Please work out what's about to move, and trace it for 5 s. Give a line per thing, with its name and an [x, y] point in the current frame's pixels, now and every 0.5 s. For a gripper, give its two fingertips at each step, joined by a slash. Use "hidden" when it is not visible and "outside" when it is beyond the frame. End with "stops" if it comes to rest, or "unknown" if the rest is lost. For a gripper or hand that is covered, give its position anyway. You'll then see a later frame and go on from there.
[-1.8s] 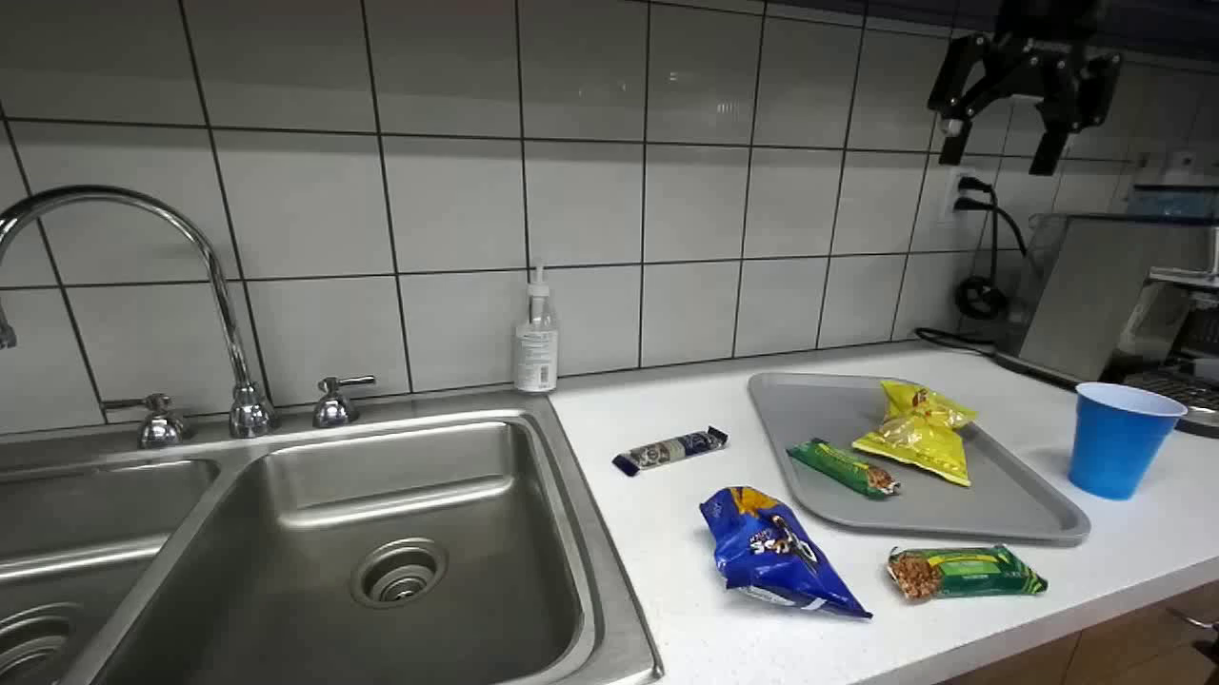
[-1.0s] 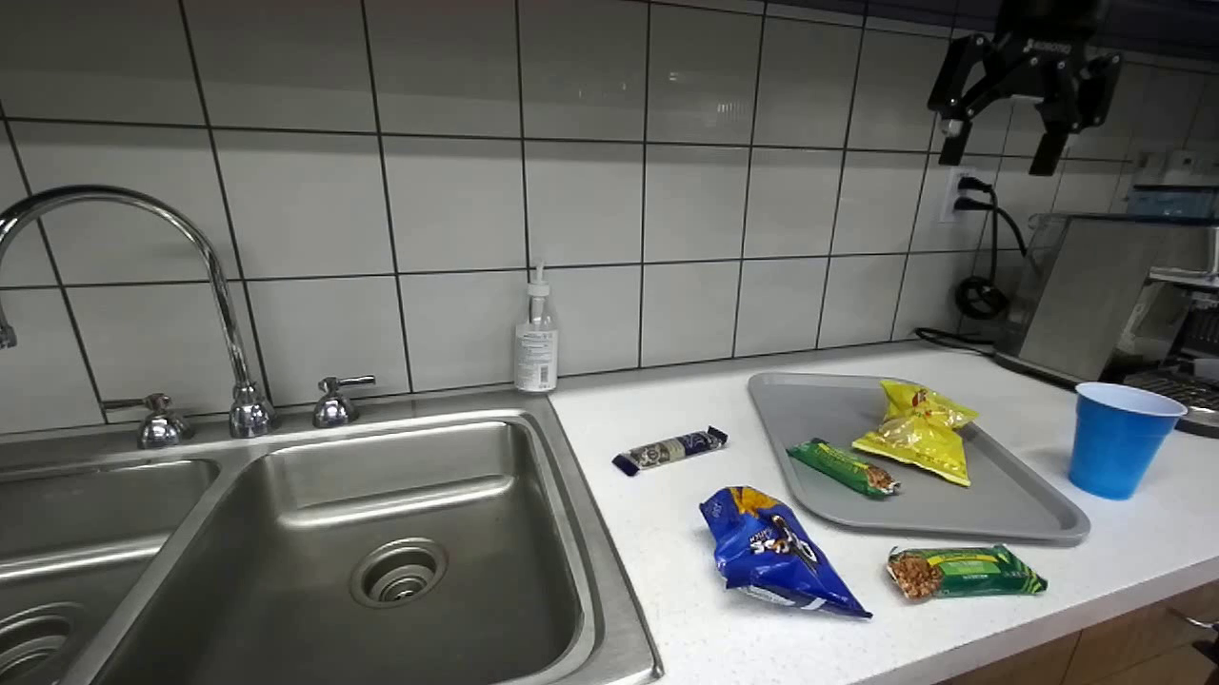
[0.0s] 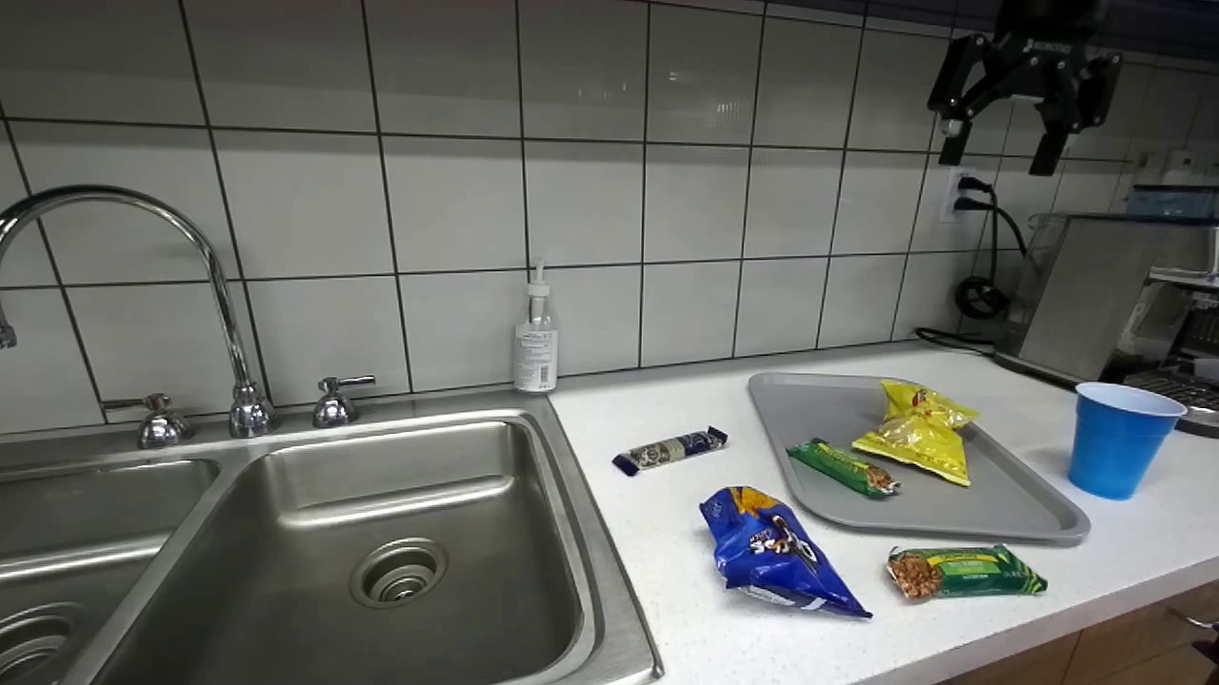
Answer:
gripper: [1036, 175]/[954, 167] [1032, 177]/[951, 168] [1049, 210]/[966, 204] [1058, 259]/[971, 254] [1053, 298]/[961, 291] [1025, 328]/[936, 321] [983, 339]/[902, 333] [964, 358]/[888, 352] [970, 385]/[893, 379] [977, 405]/[900, 400] [972, 405]/[897, 400]

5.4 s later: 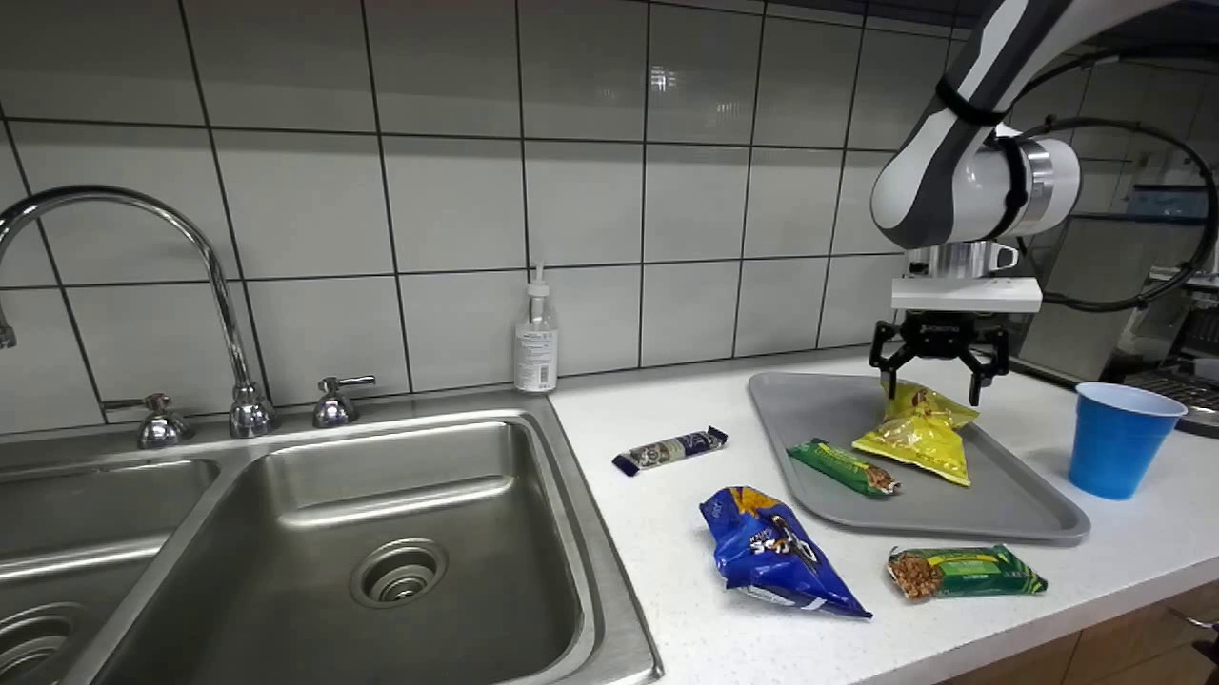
yellow chip bag: [920, 430] [920, 430] [920, 430] [925, 434] [937, 432] [957, 409] [970, 392] [985, 382] [1001, 392] [1008, 402] [1009, 405]
gripper: [970, 403]/[896, 399] [970, 403]/[896, 399] [960, 408]/[903, 404] [937, 411]/[923, 410] [939, 410]/[938, 410] [961, 388]/[960, 388] [974, 361]/[973, 361] [993, 362]/[992, 361] [1009, 370]/[1008, 370] [1027, 378]/[1003, 372] [1034, 372]/[972, 359]

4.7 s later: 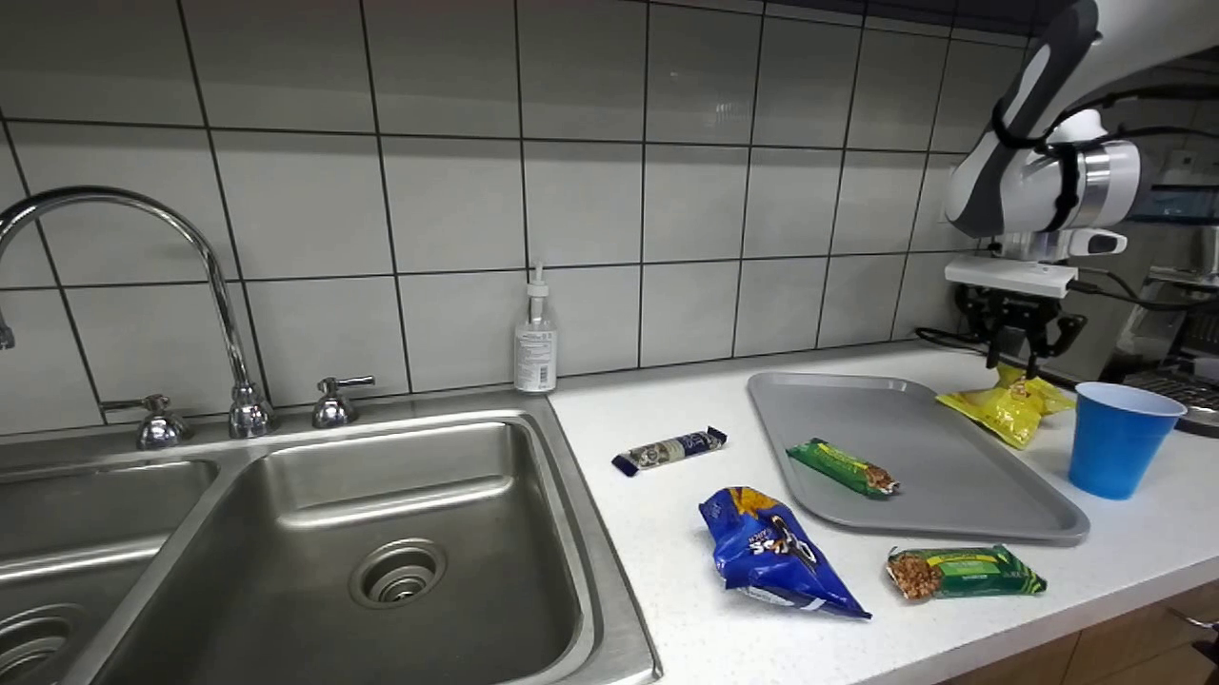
gripper: [1032, 377]/[995, 368] [1027, 370]/[959, 357] [998, 370]/[927, 360] [987, 372]/[915, 367] [981, 387]/[912, 387] [979, 391]/[910, 393] [979, 392]/[910, 393] [935, 382]/[875, 389] [888, 391]/[836, 406] [883, 416]/[836, 436] [872, 431]/[828, 455]

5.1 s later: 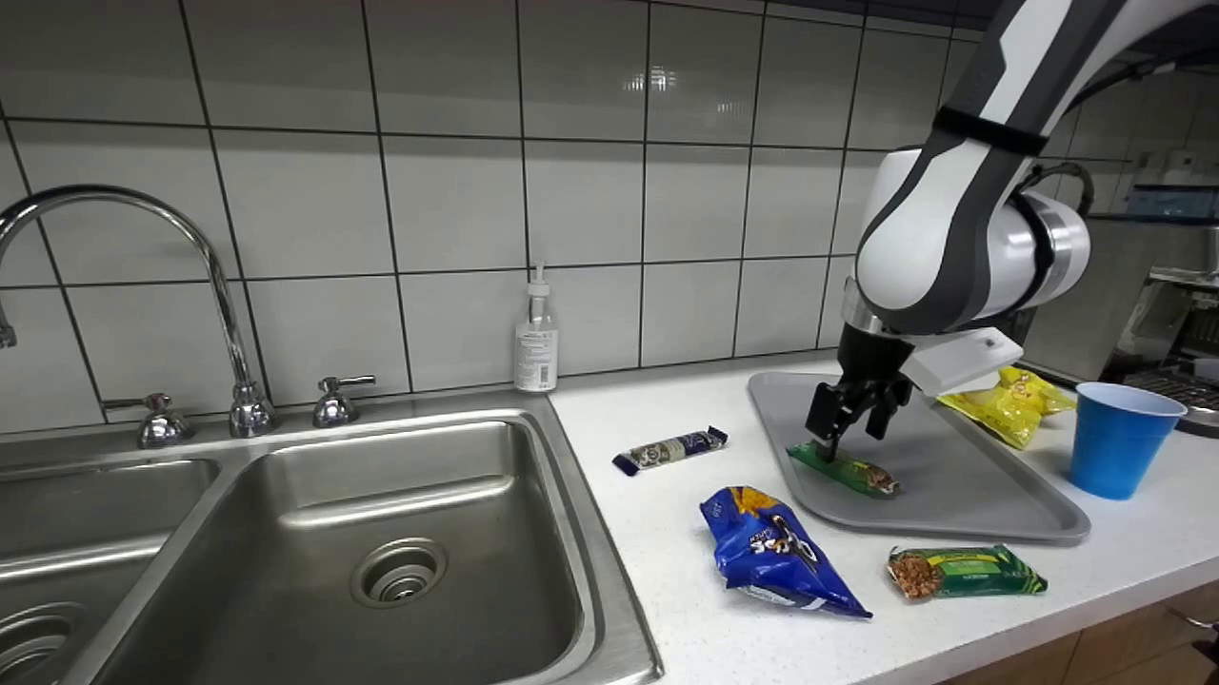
green granola bar: [844, 468] [844, 468] [844, 468] [844, 463] [844, 459] [825, 436] [806, 413] [786, 398] [769, 394] [753, 399] [750, 419]
gripper: [870, 435]/[827, 459] [868, 447]/[825, 472] [862, 454]/[826, 475] [850, 463]/[833, 473] [850, 454]/[833, 464] [840, 429]/[823, 439] [814, 410]/[796, 418] [796, 397]/[777, 403] [777, 390]/[755, 394] [763, 399]/[741, 403] [761, 416]/[738, 420]

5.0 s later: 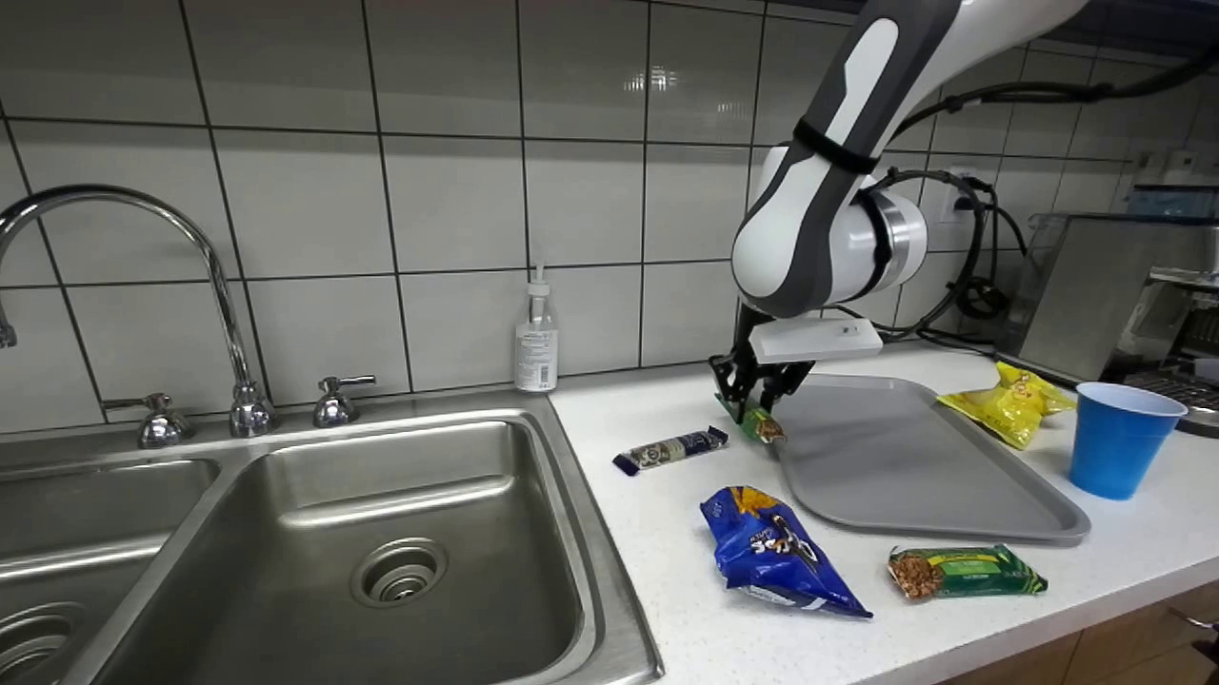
green granola bar: [750, 419] [756, 429] [755, 432] [754, 434] [751, 438] stops
gripper: [761, 416]/[738, 420] [765, 427]/[741, 430] [764, 431]/[740, 434] [764, 431]/[738, 434] [781, 423]/[723, 430] [783, 414]/[723, 422] [787, 410]/[727, 419] [787, 412]/[728, 421] [790, 423]/[727, 430] [771, 433]/[703, 435] [752, 437]/[682, 430]

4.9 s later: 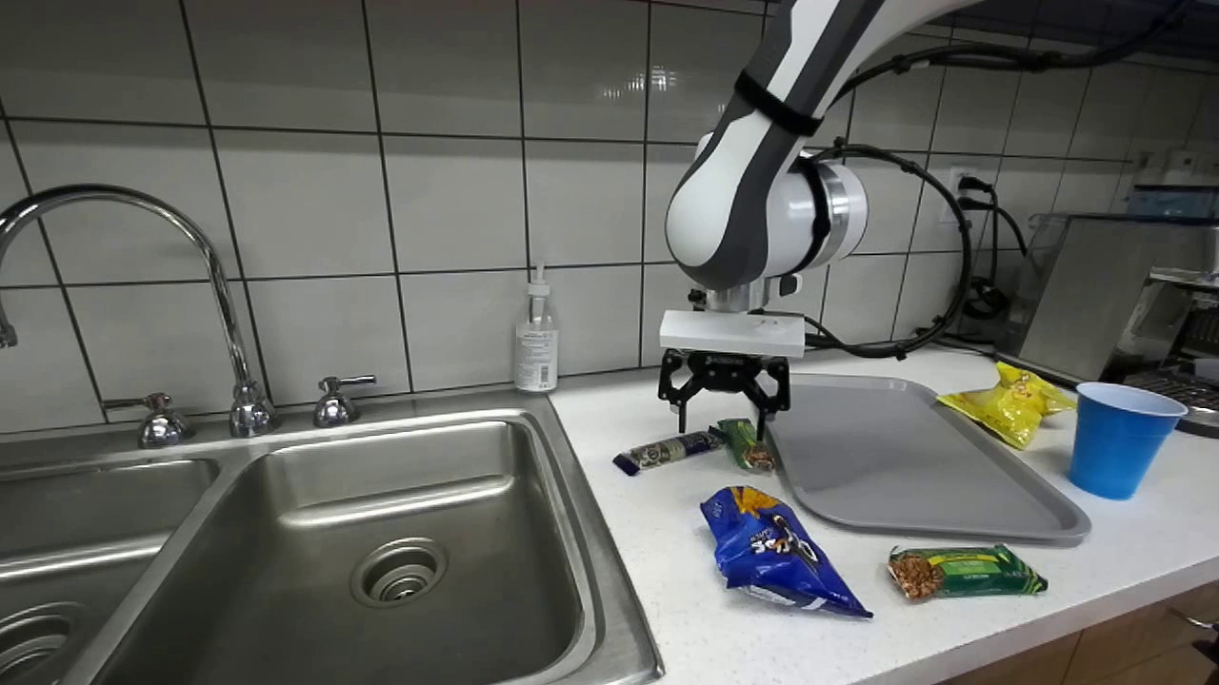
dark blue snack bar: [670, 451] [670, 451] [670, 451] [670, 451] [670, 450] [667, 448] [665, 446] [665, 445] [668, 437] [683, 418] [710, 405]
gripper: [757, 436]/[686, 431] [746, 442]/[678, 431] [734, 445]/[671, 430] [715, 448]/[658, 432] [702, 450]/[647, 434] [697, 452]/[645, 438] [679, 451]/[658, 445] [676, 449]/[660, 445] [679, 442]/[663, 438] [694, 422]/[678, 418] [723, 411]/[707, 407]

